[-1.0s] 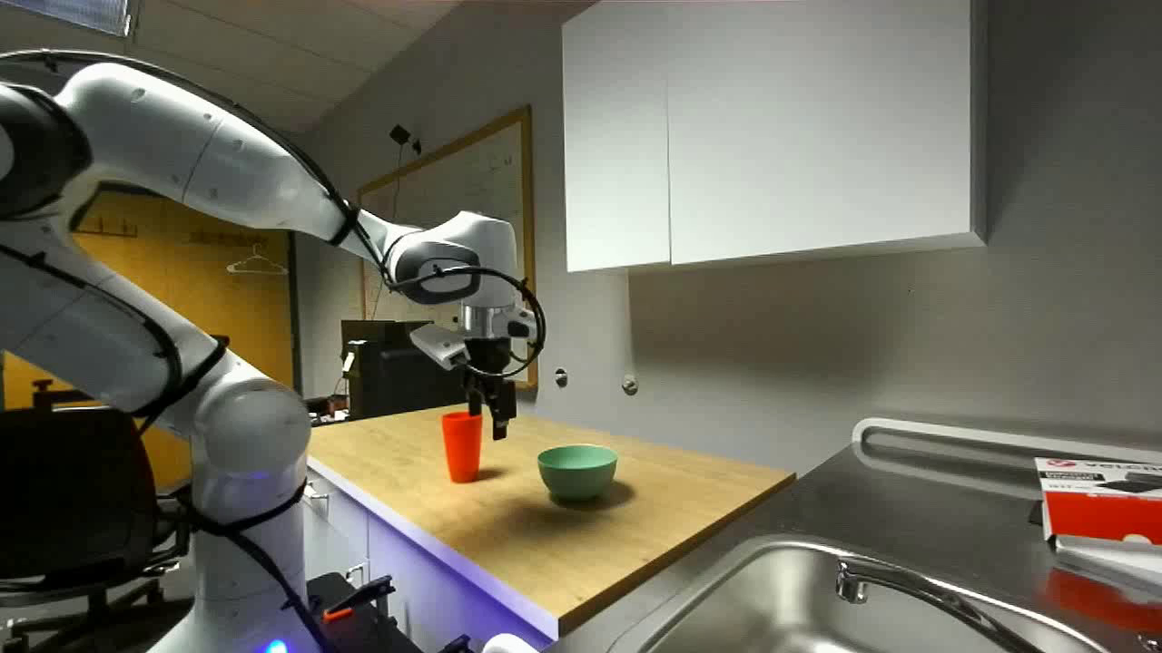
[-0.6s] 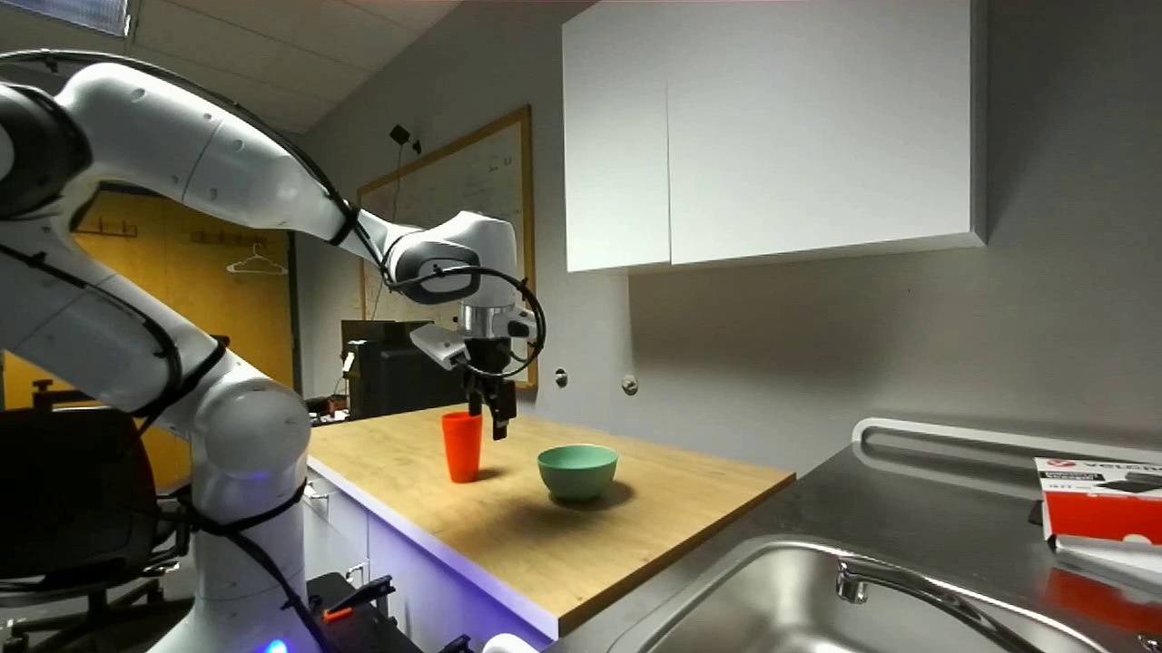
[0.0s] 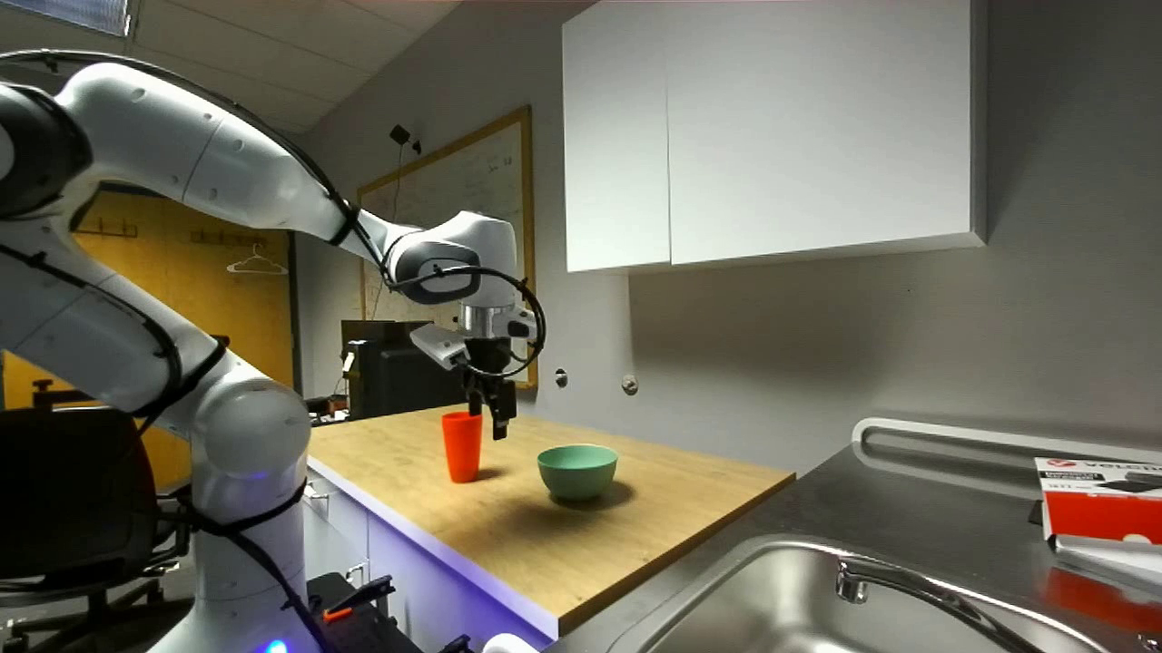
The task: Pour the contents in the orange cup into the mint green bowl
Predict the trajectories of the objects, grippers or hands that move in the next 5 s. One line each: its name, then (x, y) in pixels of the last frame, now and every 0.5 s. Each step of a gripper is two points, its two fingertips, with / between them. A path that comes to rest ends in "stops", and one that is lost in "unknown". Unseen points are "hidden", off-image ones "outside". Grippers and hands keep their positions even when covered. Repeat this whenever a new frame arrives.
orange cup: (463, 446) (463, 446) (463, 446) (465, 445) (466, 445) (473, 443) (474, 443) (469, 443) (468, 440) (489, 418) (517, 390)
gripper: (499, 438)/(476, 417) (499, 430)/(475, 410) (483, 411)/(456, 399) (459, 406)/(427, 401) (454, 418)/(420, 415) (460, 422)/(426, 421) (464, 438)/(429, 438) (462, 440)/(439, 441) (457, 435)/(453, 435) (471, 410)/(470, 410) (503, 380)/(502, 379)

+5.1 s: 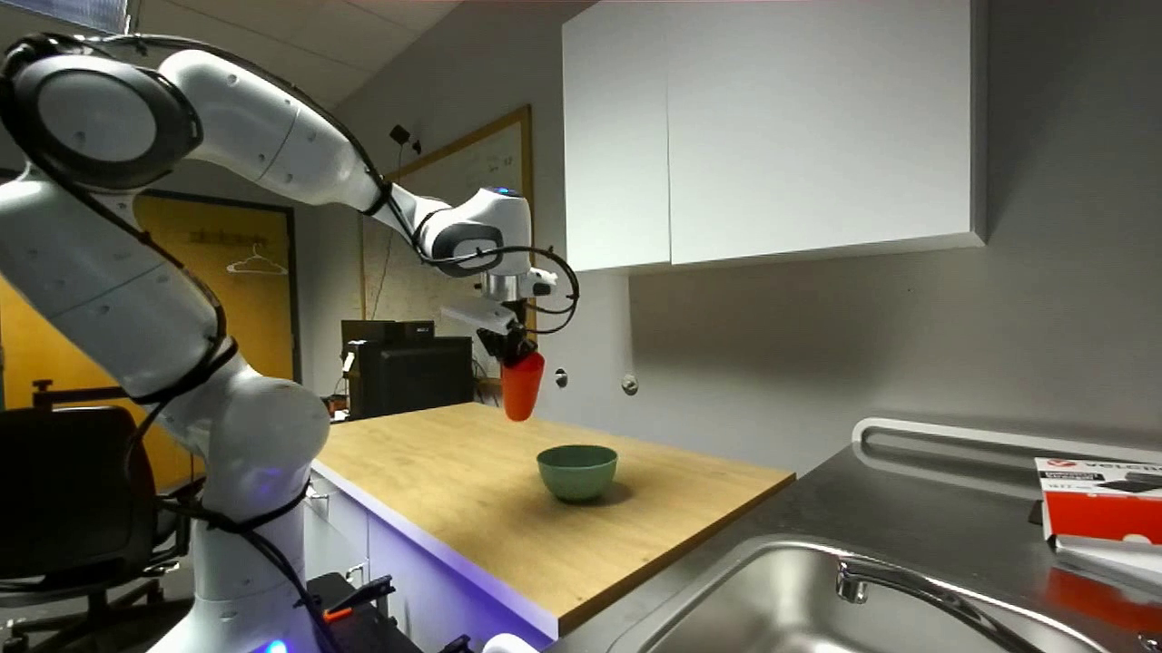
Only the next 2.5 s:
orange cup: (521, 386) (537, 385) (528, 388) (547, 391) (566, 394) (573, 387)
gripper: (508, 378)/(506, 378) (521, 377)/(520, 376) (515, 374)/(514, 372) (540, 375)/(539, 374) (561, 379)/(560, 378) (570, 371)/(569, 370)

